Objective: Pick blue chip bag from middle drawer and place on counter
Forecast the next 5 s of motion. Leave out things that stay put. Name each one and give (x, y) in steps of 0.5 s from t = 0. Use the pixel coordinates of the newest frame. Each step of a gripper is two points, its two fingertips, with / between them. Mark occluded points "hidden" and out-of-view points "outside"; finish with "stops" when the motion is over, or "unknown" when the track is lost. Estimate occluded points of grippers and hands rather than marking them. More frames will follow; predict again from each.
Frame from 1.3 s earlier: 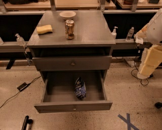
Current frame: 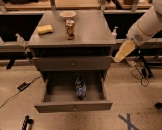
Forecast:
robot gripper with yellow fingers: (116, 61)/(116, 58) (101, 67)/(102, 64) (84, 81)/(85, 78) (82, 83)/(83, 80) (75, 85)/(76, 82) (71, 83)/(73, 80) (71, 84)/(73, 81) (72, 88)/(74, 85) (73, 91)/(75, 88) (78, 88)/(79, 86) (83, 84)/(84, 83)

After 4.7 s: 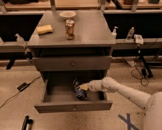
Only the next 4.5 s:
blue chip bag: (79, 89) (81, 86) (77, 82) (86, 75) (96, 69) (103, 57) (106, 34) (105, 17) (94, 12) (89, 18)
robot gripper with yellow fingers: (80, 87)/(81, 86) (82, 83)/(83, 81) (80, 79)/(80, 77) (90, 72)/(90, 70) (99, 66)/(100, 63) (107, 53)/(108, 51) (111, 30)/(112, 27) (110, 12)/(111, 9) (97, 5)/(98, 3) (92, 12)/(92, 10)

